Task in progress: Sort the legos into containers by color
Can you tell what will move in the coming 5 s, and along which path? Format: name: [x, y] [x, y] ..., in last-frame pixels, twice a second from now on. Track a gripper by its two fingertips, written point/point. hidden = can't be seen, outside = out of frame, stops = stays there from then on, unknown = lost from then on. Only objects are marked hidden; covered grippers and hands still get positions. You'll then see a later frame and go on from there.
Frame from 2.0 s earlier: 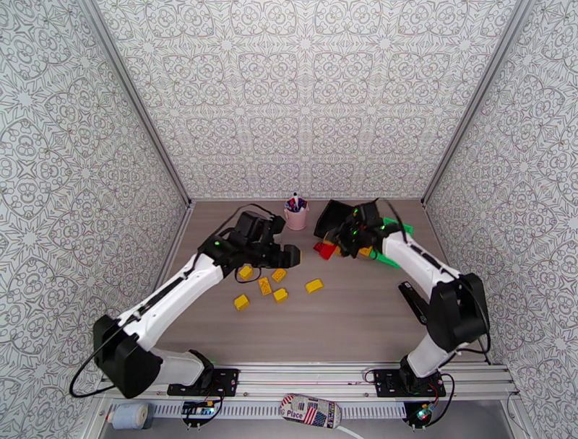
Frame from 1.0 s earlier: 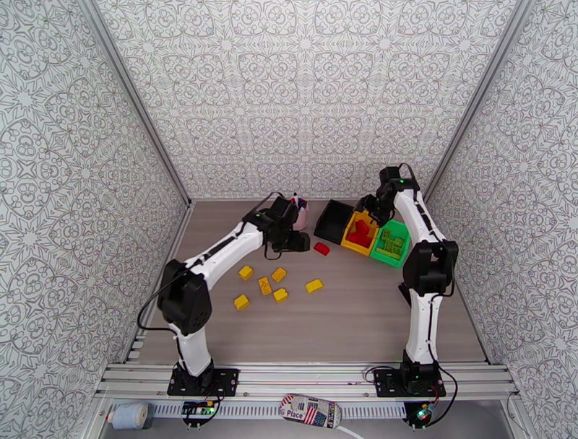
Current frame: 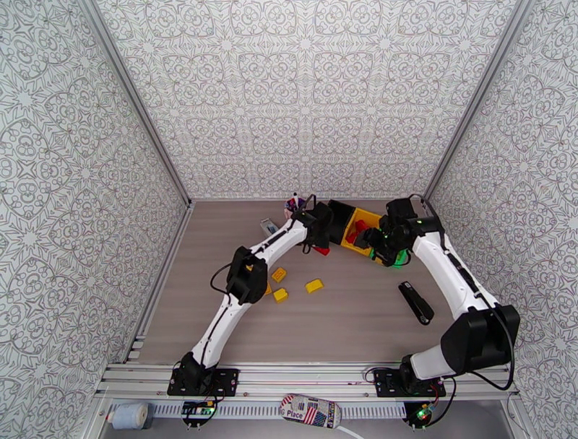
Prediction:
red lego brick: [322, 248] [319, 250] [312, 260] [305, 271] [305, 271] [305, 272] [301, 276] [299, 276] [315, 263] [353, 231] [358, 228]
left gripper: [314, 250]/[327, 245] [312, 252]/[325, 249] [303, 259]/[316, 256] [285, 271]/[297, 264] [253, 283]/[262, 273] [245, 291]/[253, 281] [246, 291]/[255, 281] [243, 296]/[252, 285] [257, 282]/[266, 272] [289, 247]/[299, 240] [296, 255]/[306, 250]
right gripper: [359, 247]/[377, 261] [359, 250]/[378, 265] [348, 256]/[370, 268] [327, 261]/[350, 268] [296, 264]/[318, 262] [293, 268]/[313, 265] [292, 276]/[309, 273] [293, 275]/[307, 273] [308, 262]/[322, 261] [347, 226]/[361, 230] [351, 220]/[368, 226]

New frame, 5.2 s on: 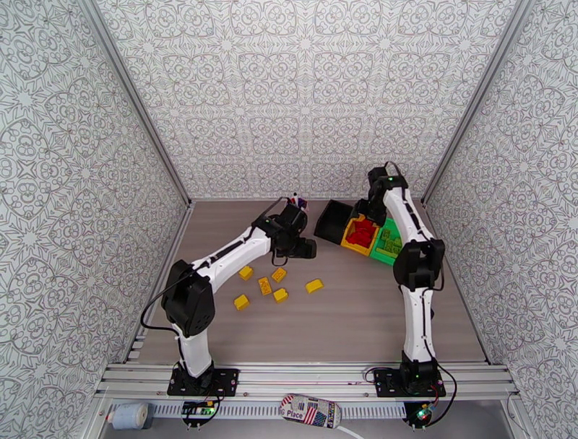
yellow lego brick: [314, 285] [314, 285] [314, 285] [311, 278] [312, 260] [325, 229] stops
left gripper: [298, 258]/[309, 254] [307, 285]/[322, 290] [306, 285]/[320, 291] [305, 277]/[317, 281] [307, 260]/[319, 260] [319, 230]/[330, 223] [320, 224]/[334, 216] [305, 237]/[320, 229] [266, 273]/[279, 264] [226, 309]/[239, 298] [227, 315]/[240, 304]
right gripper: [353, 218]/[371, 225] [359, 238]/[379, 249] [369, 290]/[391, 302] [364, 286]/[385, 299] [355, 274]/[373, 290] [347, 263]/[364, 280] [344, 263]/[363, 280] [331, 268]/[354, 283] [301, 283]/[322, 287] [272, 297]/[290, 292] [274, 297]/[288, 293]

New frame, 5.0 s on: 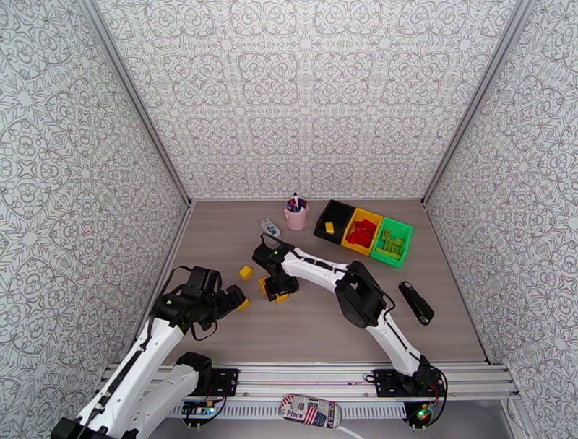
yellow lego brick: [280, 294] [285, 292] [312, 256] [334, 225] [340, 215] [340, 224] stops
yellow lego brick: [241, 302] [241, 302] [241, 302] [241, 302] [241, 302] [241, 302] [241, 302] [243, 304] [245, 307] [248, 310] [260, 297]
left gripper: [227, 315]/[240, 304] [234, 308]/[248, 297] [270, 277]/[285, 265] [294, 245]/[309, 231] [290, 238]/[306, 226] [261, 260]/[280, 251] [234, 293]/[256, 285] [229, 307]/[251, 301] [235, 309]/[253, 305] [241, 311]/[255, 309] [254, 298]/[265, 294]
right gripper: [274, 297]/[288, 293] [279, 293]/[293, 289] [307, 254]/[318, 258] [330, 219]/[340, 230] [335, 200]/[347, 213] [323, 213]/[339, 224] [300, 264]/[321, 268] [291, 295]/[314, 295] [293, 299]/[315, 300] [295, 304]/[317, 305] [305, 295]/[326, 299]

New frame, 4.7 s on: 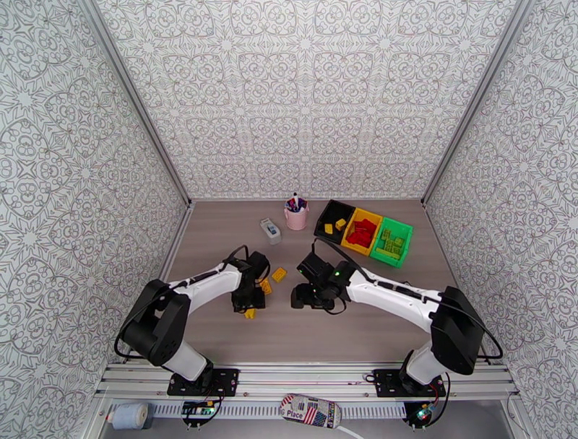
yellow lego brick: [249, 312] [267, 286] [284, 261] [298, 256] [310, 264] [312, 269] [310, 270] [310, 269] [312, 266] [331, 221] [336, 216]
left gripper: [244, 312]/[256, 311] [260, 288]/[271, 284] [277, 265]/[286, 257] [295, 246]/[305, 235] [315, 230]/[325, 218] [296, 233]/[307, 222] [253, 277]/[266, 266] [243, 297]/[256, 287] [253, 288]/[266, 278] [280, 244]/[296, 237] [276, 246]/[293, 238]
right gripper: [296, 306]/[318, 307] [311, 287]/[332, 293] [326, 269]/[347, 279] [340, 270]/[361, 283] [354, 284]/[375, 298] [340, 281]/[362, 292] [312, 271]/[332, 275] [302, 267]/[320, 269] [305, 266]/[319, 267] [326, 219]/[339, 225] [329, 208]/[348, 219]

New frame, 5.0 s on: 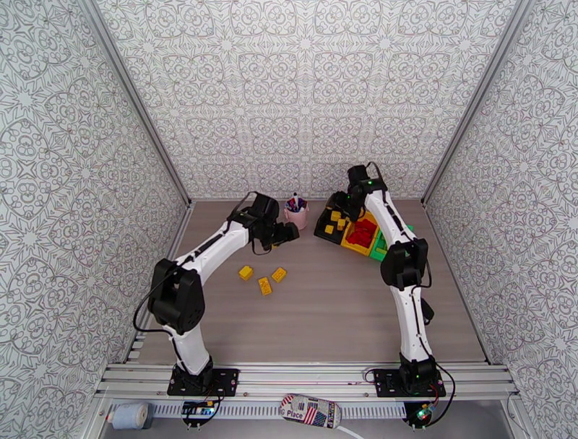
yellow lego brick: [265, 285] [265, 285] [265, 285] [269, 284] [276, 282] [296, 268] [324, 246] [332, 237] [338, 230] stops
left gripper: [276, 246]/[293, 238] [268, 265]/[285, 259] [261, 284]/[277, 279] [263, 290]/[277, 285] [271, 287]/[284, 282] [292, 272]/[303, 267] [319, 250]/[330, 243] [324, 237]/[336, 228] [326, 229]/[340, 219] [308, 246]/[324, 239] [273, 271]/[289, 267]
right gripper: [329, 208]/[348, 219] [326, 238]/[346, 247] [323, 268]/[344, 274] [322, 279]/[343, 285] [322, 279]/[343, 285] [332, 274]/[353, 283] [348, 267]/[369, 279] [350, 269]/[372, 281] [351, 271]/[374, 282] [348, 275]/[371, 285] [332, 285]/[356, 293]

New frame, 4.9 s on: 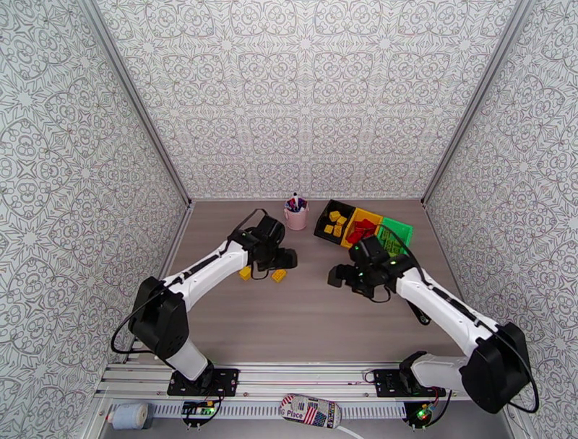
yellow lego brick: [279, 274] [279, 274] [279, 274] [276, 275] [283, 271] [301, 264] [314, 247] [327, 230] [331, 221] stops
left gripper: [274, 270]/[290, 266] [271, 273]/[287, 272] [269, 275]/[285, 277] [270, 275]/[283, 278] [277, 272]/[289, 274] [294, 266]/[306, 262] [308, 248]/[320, 241] [322, 230]/[334, 220] [323, 237]/[336, 225] [286, 256]/[301, 247] [255, 269]/[269, 261]
right gripper: [333, 285]/[357, 292] [326, 289]/[351, 296] [321, 293]/[346, 299] [321, 293]/[346, 299] [326, 287]/[351, 296] [340, 272]/[363, 287] [344, 271]/[366, 287] [348, 270]/[370, 287] [350, 272]/[372, 288] [339, 280]/[363, 292] [327, 282]/[352, 292]

